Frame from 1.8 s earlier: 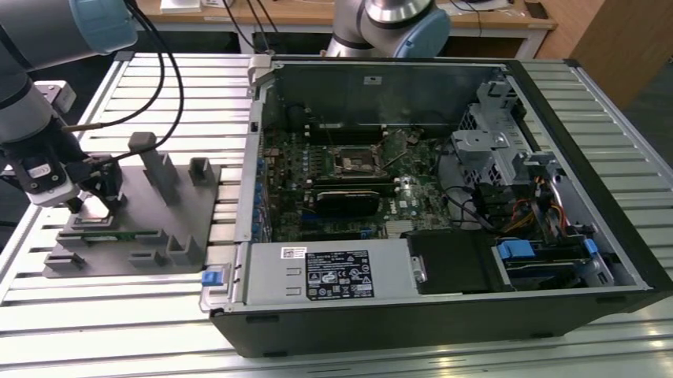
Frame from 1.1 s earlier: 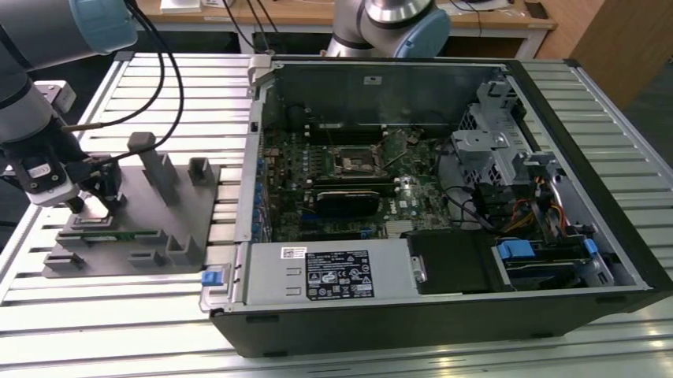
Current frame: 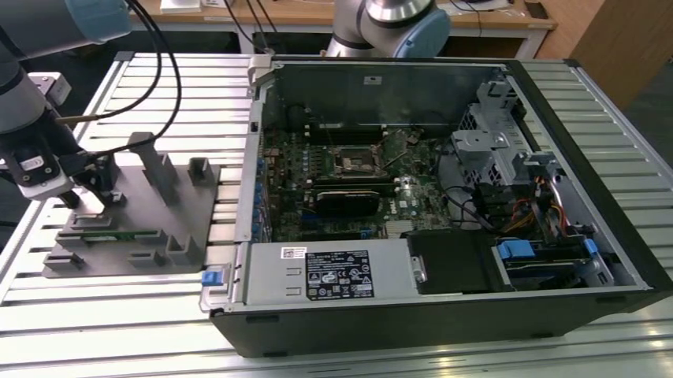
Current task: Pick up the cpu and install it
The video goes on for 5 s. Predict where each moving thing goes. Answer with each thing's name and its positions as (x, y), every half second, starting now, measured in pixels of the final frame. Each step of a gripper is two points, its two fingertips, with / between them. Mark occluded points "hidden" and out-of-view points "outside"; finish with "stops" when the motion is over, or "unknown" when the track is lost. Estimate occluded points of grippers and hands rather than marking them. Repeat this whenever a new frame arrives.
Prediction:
silver square CPU: (88, 203) (85, 199) (83, 197) (81, 196) (80, 194) (79, 193) stops
gripper: (115, 207)/(86, 208) (112, 204)/(83, 205) (110, 200)/(80, 202) (109, 199)/(79, 201) (108, 199)/(79, 200) (108, 198)/(78, 200) stops

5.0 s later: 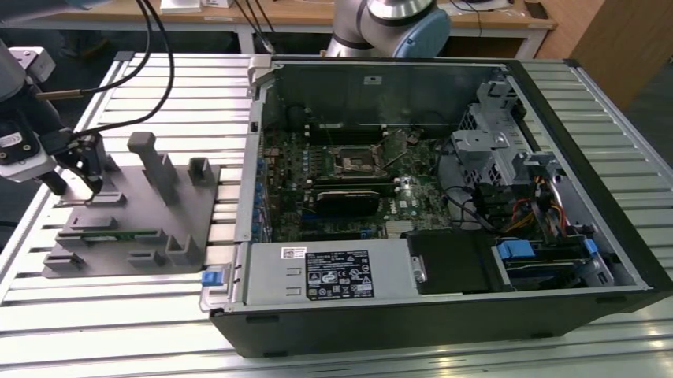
silver square CPU: (76, 189) (76, 189) (75, 188) (75, 188) (74, 188) (73, 186) (71, 184) (69, 182) (68, 180) stops
gripper: (105, 194)/(74, 196) (104, 194)/(74, 196) (104, 194)/(74, 195) (104, 193)/(73, 195) (103, 193)/(73, 194) (102, 192)/(72, 193) (101, 190)/(70, 191) (99, 188)/(68, 189) (97, 186)/(66, 187) (96, 183)/(64, 185) (94, 181)/(62, 183)

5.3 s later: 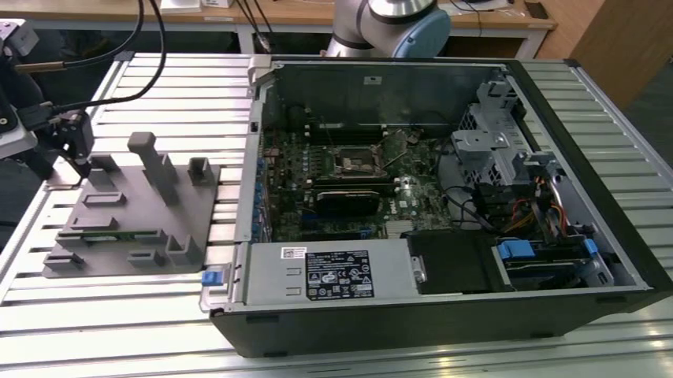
silver square CPU: (64, 173) (63, 172) (61, 170) (60, 169) (58, 168) (57, 166) (56, 165) (55, 163) (53, 161) (51, 159) (49, 156)
gripper: (93, 180)/(61, 182) (92, 179)/(60, 180) (91, 177)/(59, 178) (90, 175)/(58, 177) (89, 174)/(57, 175) (88, 172)/(56, 174) (87, 171)/(55, 172) (87, 170)/(54, 171) (85, 168)/(52, 169) (84, 166)/(50, 167) (82, 163)/(48, 165)

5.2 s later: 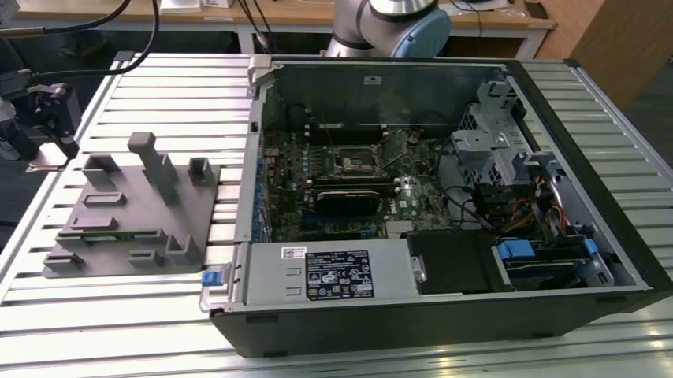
silver square CPU: (48, 155) (47, 153) (45, 150) (43, 148) (40, 146) (37, 143) (33, 138) (29, 134) (26, 130) (23, 125) (20, 121)
gripper: (81, 162)/(47, 164) (80, 160)/(46, 162) (78, 158)/(44, 159) (76, 156)/(42, 157) (75, 154)/(40, 155) (72, 151)/(37, 152) (69, 146)/(33, 148) (66, 142)/(30, 144) (63, 139)/(27, 140) (60, 134)/(23, 136) (57, 130)/(20, 132)

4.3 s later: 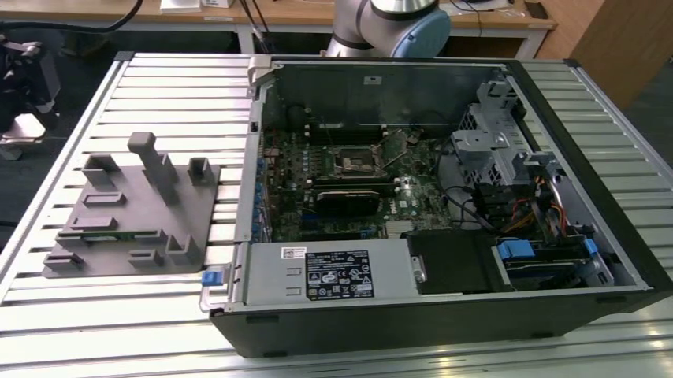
silver square CPU: (24, 127) (21, 122) (18, 118) (14, 112) (9, 105) (7, 101) (6, 99) (11, 99) (15, 100) (19, 100) (23, 101)
gripper: (61, 136)/(25, 138) (58, 132)/(21, 133) (55, 128)/(18, 129) (52, 123)/(14, 125) (47, 117)/(8, 118) (43, 111)/(3, 113) (46, 110)/(6, 112) (50, 110)/(11, 112) (55, 111)/(15, 112) (59, 111)/(20, 113) (62, 112)/(23, 113)

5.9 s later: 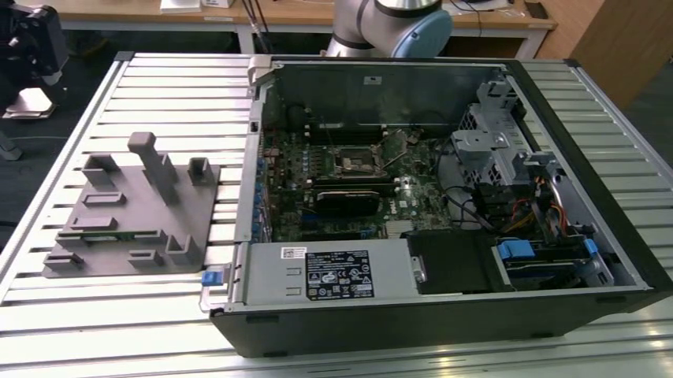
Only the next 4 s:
silver square CPU: (29, 102) (35, 102) (40, 102) (46, 103) (52, 103) (58, 103) (64, 103) (72, 103) (80, 103)
gripper: (68, 112)/(29, 114) (72, 113)/(33, 114) (77, 113)/(38, 114) (83, 113)/(44, 114) (88, 113)/(50, 114) (94, 113)/(55, 114) (99, 113)/(61, 114) (105, 113)/(67, 114) (114, 113)/(76, 114)

